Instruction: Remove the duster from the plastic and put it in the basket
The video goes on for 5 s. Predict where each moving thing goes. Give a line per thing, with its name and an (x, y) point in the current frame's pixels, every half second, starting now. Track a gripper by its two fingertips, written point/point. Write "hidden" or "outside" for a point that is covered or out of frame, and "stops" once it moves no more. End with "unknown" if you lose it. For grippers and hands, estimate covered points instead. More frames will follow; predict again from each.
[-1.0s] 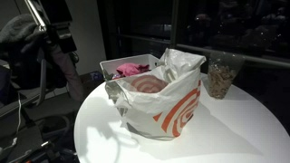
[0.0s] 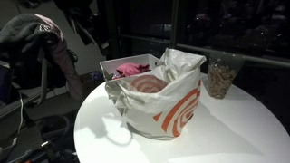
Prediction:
white and red plastic bag: (156, 96) (156, 96) (156, 96) (156, 97) (154, 98) (153, 99) (153, 101) (152, 101) (152, 101) stops
gripper: (106, 54)/(89, 45) (119, 64)/(102, 55) (138, 79)/(121, 71) (149, 97)/(133, 89) (158, 102)/(142, 97) (159, 106)/(143, 102) (158, 109)/(144, 103) (152, 112)/(139, 105) (143, 117)/(131, 110) (137, 111)/(132, 108) (136, 94)/(131, 92)

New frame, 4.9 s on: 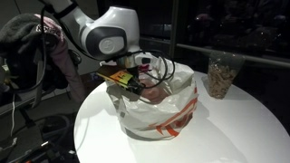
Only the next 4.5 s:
black duster: hidden (136, 78) (134, 66) (133, 62) (128, 66) (124, 70) (122, 73) stops
white and red plastic bag: (153, 99) (154, 97) (158, 93) (161, 92) (159, 94) (156, 96) stops
gripper: (134, 100)/(130, 97) (136, 84)/(130, 83) (137, 66)/(131, 65) (140, 55)/(135, 54) (126, 41)/(122, 40) (122, 58)/(118, 58) (126, 68)/(119, 69) (119, 73)/(103, 73) (111, 73)/(95, 74) (118, 71)/(104, 72)

